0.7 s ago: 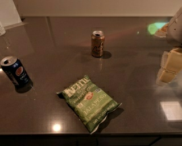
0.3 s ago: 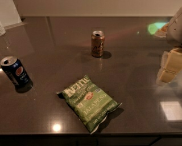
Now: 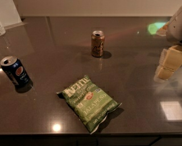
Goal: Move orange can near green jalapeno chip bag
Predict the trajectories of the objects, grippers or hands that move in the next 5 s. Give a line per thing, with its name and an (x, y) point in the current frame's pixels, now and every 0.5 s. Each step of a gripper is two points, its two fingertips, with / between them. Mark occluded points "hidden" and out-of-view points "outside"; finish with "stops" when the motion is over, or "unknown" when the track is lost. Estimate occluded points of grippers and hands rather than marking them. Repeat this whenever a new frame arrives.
orange soda can: (98, 44) (98, 44) (98, 44) (98, 44) (98, 44) (98, 44) (98, 44) (98, 44) (98, 43) (99, 42) (102, 42)
robot gripper: (158, 80)/(157, 33) (147, 69)/(153, 27) (140, 63)/(150, 23) (123, 54)/(136, 21) (111, 49)/(126, 22) (103, 48)/(118, 23) (98, 47)/(113, 25) (95, 47)/(109, 25) (94, 44)/(104, 29) (96, 42)/(101, 33) (98, 42)/(103, 33)

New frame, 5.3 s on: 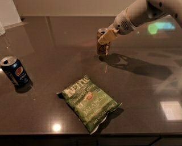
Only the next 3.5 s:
orange soda can: (103, 42) (104, 46) (104, 53) (106, 57) (106, 60) (105, 63) (106, 65) (107, 67)
robot gripper: (100, 42)/(105, 32) (100, 46)/(106, 36) (100, 53)/(106, 42) (102, 57)/(107, 46) (102, 60)/(107, 49) (101, 64)/(107, 52) (101, 66)/(107, 54) (99, 73)/(115, 49)

